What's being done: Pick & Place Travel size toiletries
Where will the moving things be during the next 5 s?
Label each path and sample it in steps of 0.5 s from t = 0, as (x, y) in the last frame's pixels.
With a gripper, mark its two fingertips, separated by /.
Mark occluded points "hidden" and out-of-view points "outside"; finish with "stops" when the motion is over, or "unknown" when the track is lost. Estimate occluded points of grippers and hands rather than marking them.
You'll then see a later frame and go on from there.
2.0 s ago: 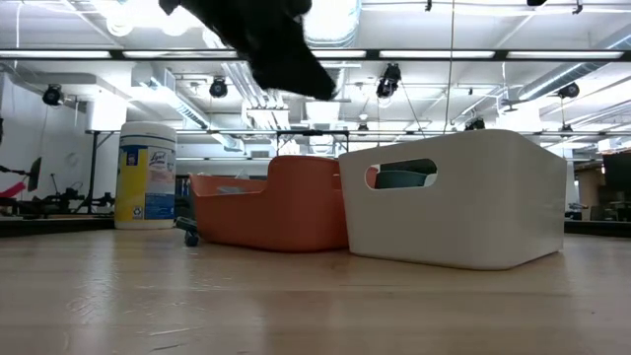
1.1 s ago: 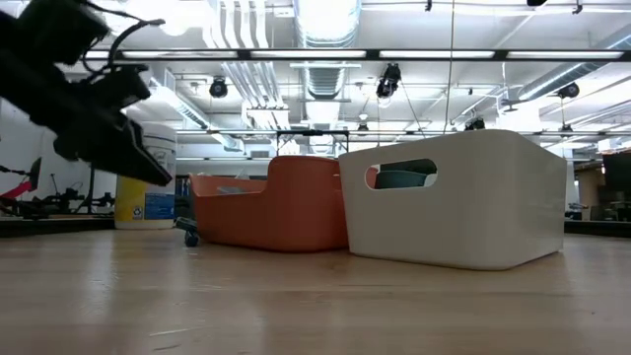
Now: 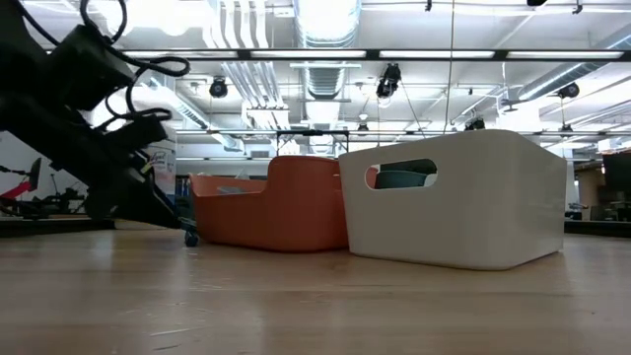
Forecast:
dark blue disposable razor: (189, 232) (186, 236) (185, 237) (184, 237) (175, 236) (164, 235) (157, 235) (157, 235) (157, 235) (156, 235) (151, 233)
black robot gripper: (181, 227)/(185, 225) (184, 235)/(194, 231) (184, 233)/(190, 228) (187, 214)/(190, 210) (174, 219)/(176, 216) (156, 231)/(159, 228) (145, 238)/(148, 234) (144, 236)/(147, 233) (143, 235)/(146, 232) (139, 238)/(142, 235) (130, 237)/(133, 234)

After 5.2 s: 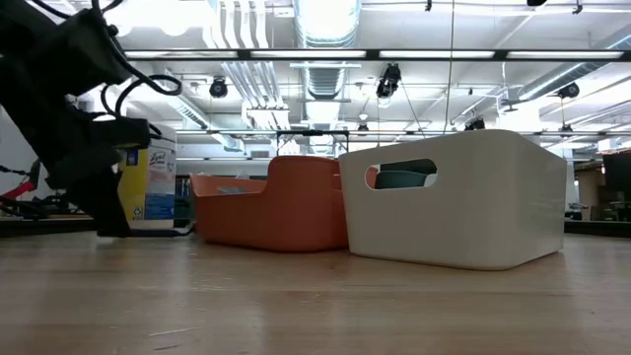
dark blue disposable razor: (149, 232) (154, 208) (179, 180) (223, 111) (284, 65) (388, 38) (444, 74) hidden hidden hidden hidden
black robot gripper: (125, 236)/(128, 233) (132, 210)/(135, 207) (156, 186)/(158, 184) (203, 121)/(202, 124) (264, 77)/(261, 81) (369, 51)/(366, 56) (427, 84)/(423, 89) (413, 66)/(401, 77) (374, 49)/(360, 66) (326, 40)/(317, 59) outside

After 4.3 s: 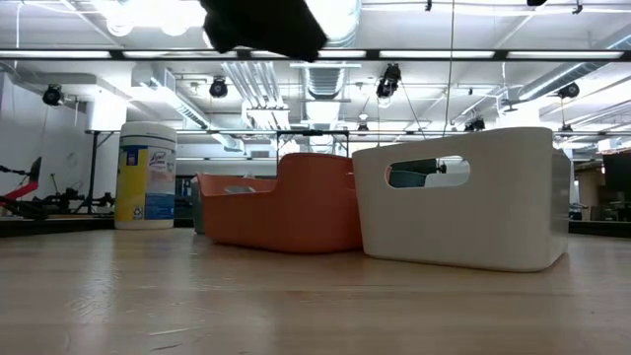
dark blue disposable razor: hidden hidden hidden hidden hidden hidden hidden hidden hidden (63, 133) (185, 65)
black robot gripper: (326, 40)/(317, 59) outside outside outside outside outside outside outside outside (63, 141)/(59, 134) (196, 59)/(189, 58)

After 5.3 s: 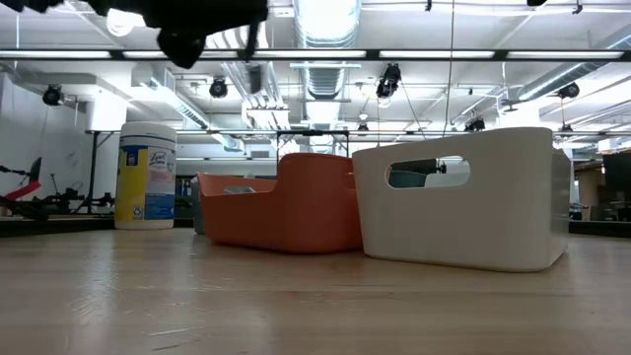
dark blue disposable razor: (253, 35) (337, 44) (420, 53) (453, 49) (445, 56) hidden hidden hidden hidden hidden hidden
black robot gripper: (266, 13)/(257, 18) (346, 23)/(339, 30) (432, 25)/(422, 33) (469, 18)/(457, 28) (460, 33)/(449, 41) (467, 17)/(453, 35) (470, 10)/(456, 29) (466, 35)/(453, 51) (472, 29)/(458, 49) (415, 10)/(407, 36) (366, 10)/(360, 37)

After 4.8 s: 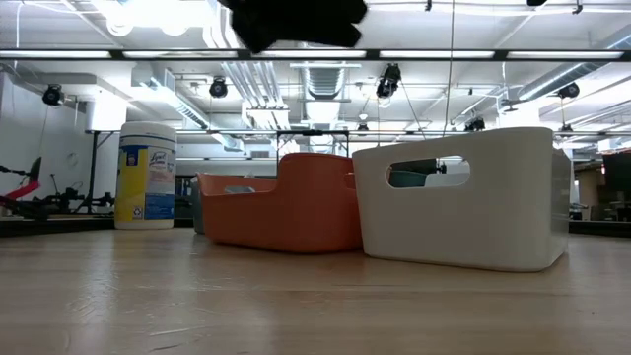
small white toiletry tube: hidden hidden hidden hidden hidden hidden (61, 178) (156, 128) (291, 73) (347, 72) (360, 87)
black robot gripper: (366, 10)/(360, 37) outside outside outside outside outside (69, 174)/(83, 166) (156, 121)/(169, 114) (283, 68)/(294, 61) (341, 73)/(349, 67) (354, 88)/(361, 82)

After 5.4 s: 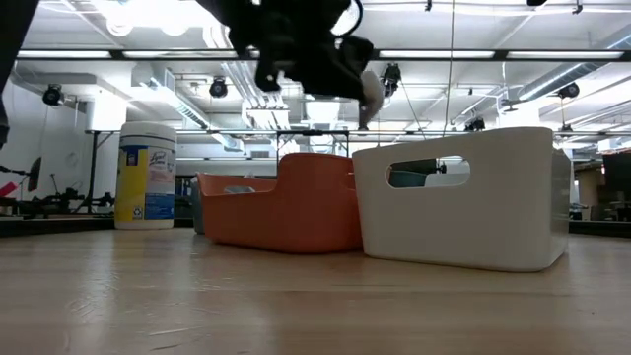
small white toiletry tube: (370, 99) (394, 126) hidden hidden hidden hidden hidden hidden hidden hidden hidden
black robot gripper: (365, 100)/(371, 95) (397, 124)/(400, 120) (397, 115)/(401, 110) (378, 81)/(378, 79) (321, 44)/(319, 47) (254, 46)/(252, 50) (208, 72)/(206, 76) (184, 82)/(182, 86) (173, 95)/(171, 98) (170, 98)/(168, 101) (170, 99)/(168, 102)

